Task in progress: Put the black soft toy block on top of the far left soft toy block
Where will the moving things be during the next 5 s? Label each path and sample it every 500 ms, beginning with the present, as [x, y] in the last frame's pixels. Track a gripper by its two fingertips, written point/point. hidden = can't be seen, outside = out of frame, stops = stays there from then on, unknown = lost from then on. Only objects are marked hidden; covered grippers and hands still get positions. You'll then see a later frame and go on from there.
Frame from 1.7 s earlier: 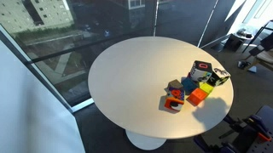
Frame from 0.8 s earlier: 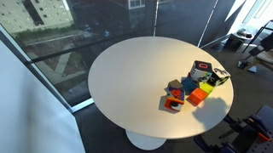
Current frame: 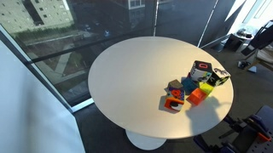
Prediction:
gripper: [258, 49]/[244, 55] [251, 49]/[236, 54] [247, 51]/[231, 56] [236, 51]/[222, 57] [224, 48]/[215, 55] [220, 48]/[213, 55] [220, 48]/[213, 55] [217, 52]/[210, 59] [213, 54]/[207, 62] [210, 56]/[204, 65] [208, 58]/[202, 67]

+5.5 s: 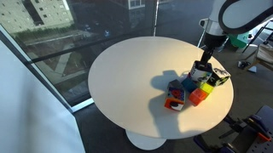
black and white soft toy block with red letter D: [201, 71] [201, 71] [201, 71] [202, 70] [203, 69] [201, 71] [199, 76] [196, 82] [193, 89] [188, 91] [183, 89]
gripper: [207, 60]/[202, 69] [206, 61]/[201, 71] [205, 63]/[201, 72] [203, 66]/[201, 70] [204, 65]/[203, 66] [205, 63]/[204, 65] [201, 68]/[200, 70] [198, 77]/[198, 79] [195, 85]/[195, 87] [189, 86]/[189, 88] [185, 84]/[185, 87]

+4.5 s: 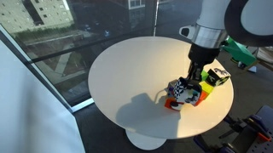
black and white soft toy block with red letter D: [187, 91] [182, 89] [179, 90] stops
gripper: [189, 86]/[189, 88] [185, 85]/[185, 87] [182, 86]/[181, 88] [180, 81]/[177, 88] [186, 76]/[180, 88] [190, 75]/[186, 86] [193, 70]/[188, 79] [201, 60]/[192, 66] [211, 50]/[201, 57] [229, 45]/[219, 52] [249, 42]/[239, 49]

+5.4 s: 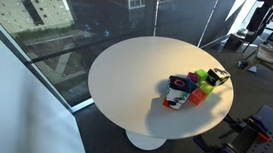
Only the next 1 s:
gripper: [258, 36]/[248, 42] [262, 30]/[252, 35] [258, 28]/[249, 32]

